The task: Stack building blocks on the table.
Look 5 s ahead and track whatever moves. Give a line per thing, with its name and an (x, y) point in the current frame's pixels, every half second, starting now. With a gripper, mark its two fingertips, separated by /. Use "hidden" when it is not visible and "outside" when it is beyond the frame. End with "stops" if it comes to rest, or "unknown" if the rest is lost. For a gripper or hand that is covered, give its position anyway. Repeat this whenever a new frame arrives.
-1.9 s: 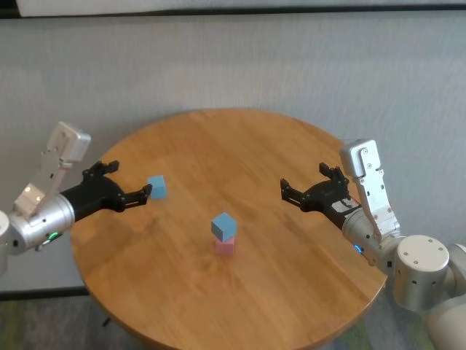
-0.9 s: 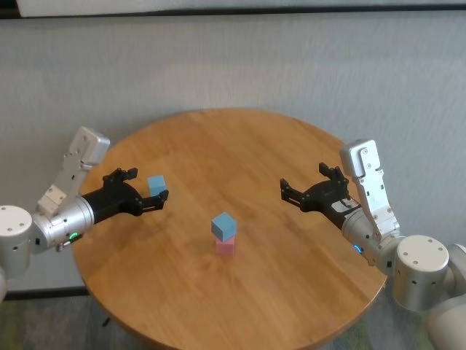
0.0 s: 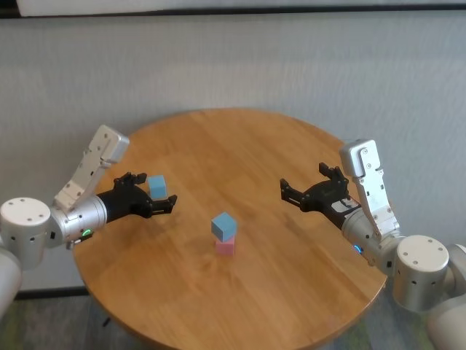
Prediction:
light blue cube: (157, 187) (157, 187) (157, 187) (157, 187) (157, 187) (157, 187) (157, 187) (159, 187) (160, 187) (148, 179) (141, 163)
robot's left gripper: (142, 177)/(171, 196) (139, 176)/(169, 194) (139, 176)/(170, 192) (139, 180)/(170, 195) (142, 181)/(172, 196) (143, 180)/(173, 195) (145, 180)/(174, 194) (151, 182)/(173, 194) (151, 183)/(168, 192) (141, 175)/(158, 183) (131, 157)/(150, 166)

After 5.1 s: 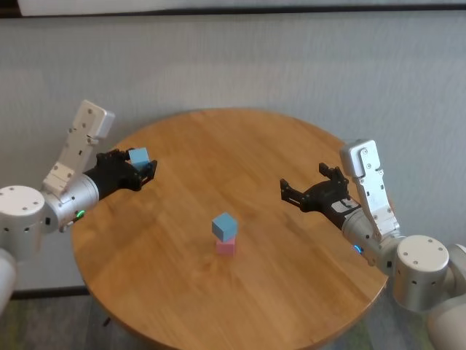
light blue cube: (140, 160) (155, 166) (171, 171) (195, 182) (204, 190) (208, 194) (212, 196) (224, 204) (226, 209) (226, 211) (226, 214)
robot's left gripper: (130, 154)/(150, 164) (145, 152)/(164, 164) (169, 163)/(188, 176) (188, 172)/(206, 186) (197, 180)/(215, 194) (201, 184)/(219, 198) (204, 185)/(222, 200) (215, 193)/(233, 208) (219, 198)/(237, 213) (219, 201)/(236, 216) (219, 204)/(237, 219)

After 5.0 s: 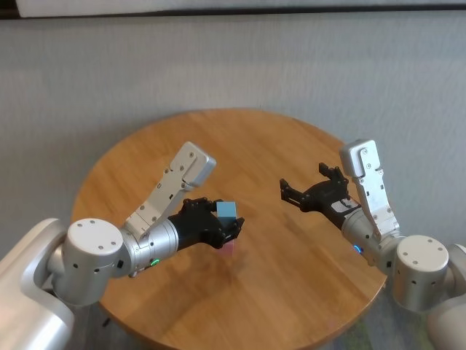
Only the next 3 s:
robot's left gripper: (219, 204)/(237, 219) (219, 205)/(237, 220) (218, 204)/(238, 220) (213, 200)/(240, 221) (200, 179)/(233, 205) (152, 141)/(189, 166) (122, 128)/(161, 153)

